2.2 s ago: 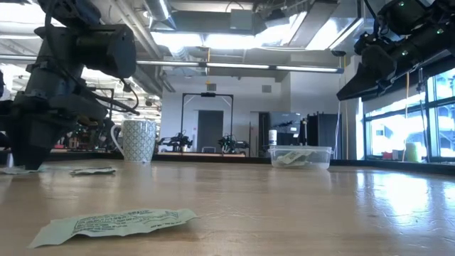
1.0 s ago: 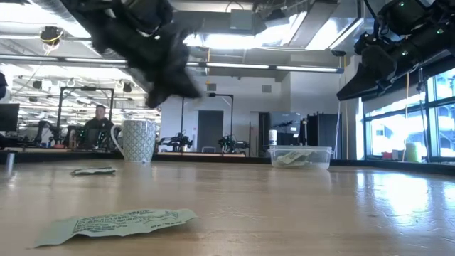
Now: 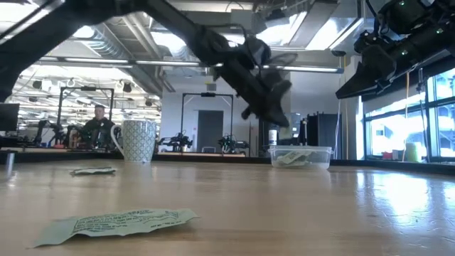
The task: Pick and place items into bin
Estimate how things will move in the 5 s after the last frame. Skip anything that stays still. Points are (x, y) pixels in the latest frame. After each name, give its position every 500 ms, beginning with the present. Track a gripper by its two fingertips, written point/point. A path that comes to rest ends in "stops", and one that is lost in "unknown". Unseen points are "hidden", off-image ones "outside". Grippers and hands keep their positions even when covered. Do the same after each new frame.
pale green sauce packet: (286, 131) (288, 144) (290, 154) stops
pale green sauce packet: (93, 171) (93, 171) (93, 171) (93, 171) (93, 171) (93, 171) (94, 171) (146, 150) (230, 108) (284, 105) (289, 139)
robot's left gripper: (287, 126)/(288, 126) (287, 139)/(289, 138) (262, 113)/(264, 113) (172, 117)/(171, 116) (104, 151)/(104, 153) (97, 170)/(99, 172) (97, 173)/(98, 173) (136, 156)/(136, 156) (269, 76)/(269, 76) (286, 102)/(286, 102) (292, 141)/(292, 141)
robot's right gripper: (336, 95)/(337, 97) (336, 95)/(337, 97) (339, 100)/(340, 102) stops

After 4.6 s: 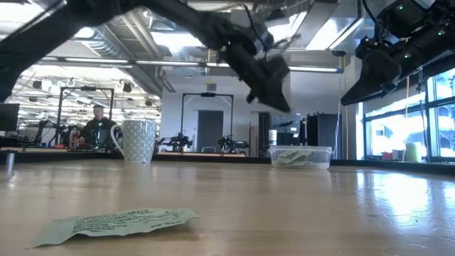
pale green sauce packet: (287, 114) (289, 145) (289, 152) stops
pale green sauce packet: hidden hidden hidden hidden hidden hidden hidden hidden (7, 144) (185, 57) (250, 59)
robot's left gripper: (288, 111)/(288, 110) (291, 144)/(291, 144) (283, 126)/(286, 124) (215, 85)/(215, 83) (99, 97)/(100, 94) outside outside outside outside (210, 45)/(210, 45) (250, 54)/(250, 54)

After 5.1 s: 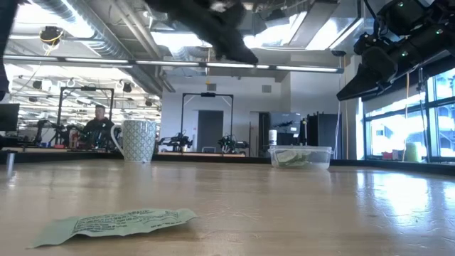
pale green sauce packet: (255, 65) (276, 120) (286, 140) (293, 150) (296, 154) (296, 154) (296, 154) (296, 154) (296, 154) (296, 154) hidden
robot's left gripper: (256, 63)/(256, 63) (281, 117)/(281, 117) (285, 137)/(286, 137) (268, 107)/(269, 106) (192, 77)/(190, 72) (78, 105)/(72, 101) outside outside outside outside outside
robot's right gripper: (336, 97)/(337, 99) (337, 98)/(338, 100) (337, 98)/(338, 100) (340, 101)/(340, 103) (342, 104)/(343, 106) (342, 104)/(342, 105) (333, 88)/(332, 91) (316, 39)/(310, 45) (306, 36)/(299, 42) (277, 16)/(261, 26) (214, 86)/(197, 87)

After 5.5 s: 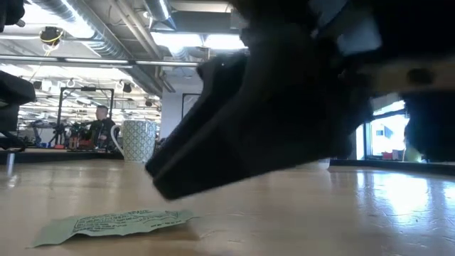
pale green sauce packet: hidden (30, 151) (213, 68) (253, 79) (273, 104) (263, 98) (278, 113) (286, 126) (287, 135) (287, 141) (288, 146)
pale green printed sauce packet: (114, 225) (131, 222) (132, 228) stops
robot's left gripper: outside (41, 149)/(41, 149) (214, 68)/(214, 68) (256, 79)/(256, 79) (276, 105)/(276, 105) (261, 90)/(261, 90) (278, 109)/(278, 109) (283, 122)/(283, 122) (286, 146)/(286, 147) (286, 146)/(287, 146) (275, 123)/(276, 123)
robot's right gripper: (165, 185)/(156, 170) (191, 212)/(179, 195) (223, 122)/(215, 121) (256, 127)/(253, 127) (303, 126)/(301, 128) (332, 127)/(334, 131) (352, 138)/(358, 140) (366, 146)/(374, 147) (355, 143)/(366, 145) stops

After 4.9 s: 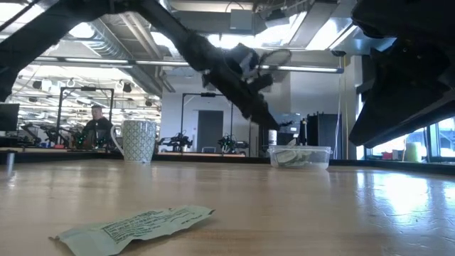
pale green printed sauce packet: (132, 228) (132, 228) (132, 228) (132, 228) (141, 228) (162, 214) (162, 210) (154, 208) (154, 204) (201, 166) (248, 128)
robot's left gripper: (280, 130)/(281, 131) (243, 67)/(238, 62) (184, 37)/(181, 32) (157, 44)/(154, 40) (158, 46)/(155, 41) (158, 47)/(155, 43) (157, 49)/(153, 45) stops
robot's right gripper: (355, 142)/(366, 144) (324, 135)/(331, 137) (203, 86)/(211, 100) (161, 175)/(172, 179) (195, 249)/(197, 243) (216, 254)/(216, 247) (205, 249)/(205, 243) (186, 240)/(186, 233) (183, 226)/(183, 213) (200, 228)/(200, 223) (207, 117)/(208, 118)

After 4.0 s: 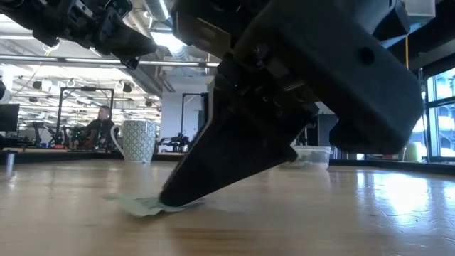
pale green printed sauce packet: (154, 204) (201, 166) (248, 128) (296, 90) (296, 138) (291, 144) (290, 147) (289, 148) (290, 149) (294, 152) (296, 152)
robot's left gripper: (156, 49)/(153, 45) (156, 50)/(153, 46) (156, 50)/(153, 46) (158, 52)/(155, 48) (139, 41)/(137, 38) (126, 32)/(123, 28) (125, 34)/(122, 31) (125, 35)/(122, 32) stops
robot's right gripper: (183, 226)/(183, 213) (200, 228)/(200, 223) (207, 117)/(208, 118) (295, 89)/(295, 89) (298, 135)/(299, 135) (308, 153)/(308, 153) (307, 153)/(308, 153) (287, 137)/(291, 137) (287, 150)/(290, 149) (291, 158)/(294, 157) (298, 124)/(302, 124)

